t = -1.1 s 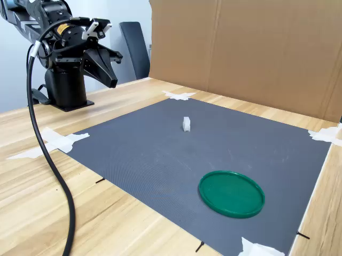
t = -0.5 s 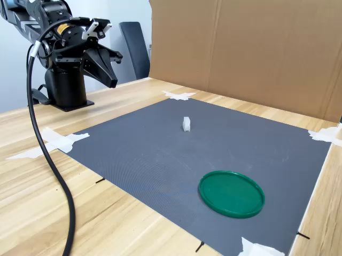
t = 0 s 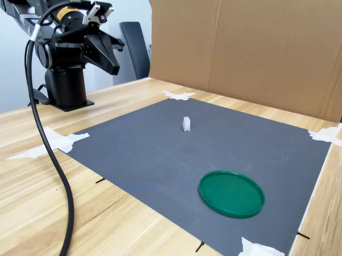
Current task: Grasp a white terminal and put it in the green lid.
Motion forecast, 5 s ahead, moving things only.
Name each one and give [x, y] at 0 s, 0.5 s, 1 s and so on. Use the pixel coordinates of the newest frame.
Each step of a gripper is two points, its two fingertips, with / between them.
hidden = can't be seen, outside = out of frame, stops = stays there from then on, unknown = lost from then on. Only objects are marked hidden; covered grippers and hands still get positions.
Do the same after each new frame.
white terminal: [186, 124] [186, 124] [186, 124] [186, 124] [186, 124] [186, 124] [186, 124] [186, 124] [186, 124] [189, 117] [206, 103]
black robot gripper: [117, 70]/[114, 72] [133, 66]/[132, 67] [149, 62]/[150, 63] [170, 66]/[172, 67] [180, 84]/[189, 87] [175, 96]/[194, 103] [174, 115]/[193, 124] [177, 118]/[195, 128] [178, 120]/[192, 128] [182, 115]/[193, 120] [199, 102]/[210, 106]

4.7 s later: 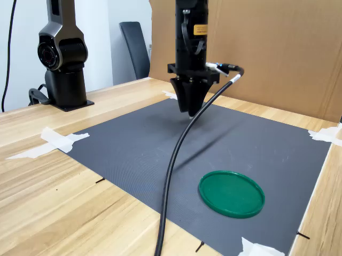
white terminal: [191, 111] [217, 97] [227, 117] [219, 158] [226, 180] [235, 183] stops
black robot gripper: [184, 111]/[194, 115] [210, 96]/[220, 101] [220, 115]/[230, 122] [213, 152]/[220, 165] [219, 173]/[226, 188] [229, 165]/[238, 182] [233, 147]/[245, 165] [224, 75]/[233, 78] outside outside [134, 5]/[133, 8]

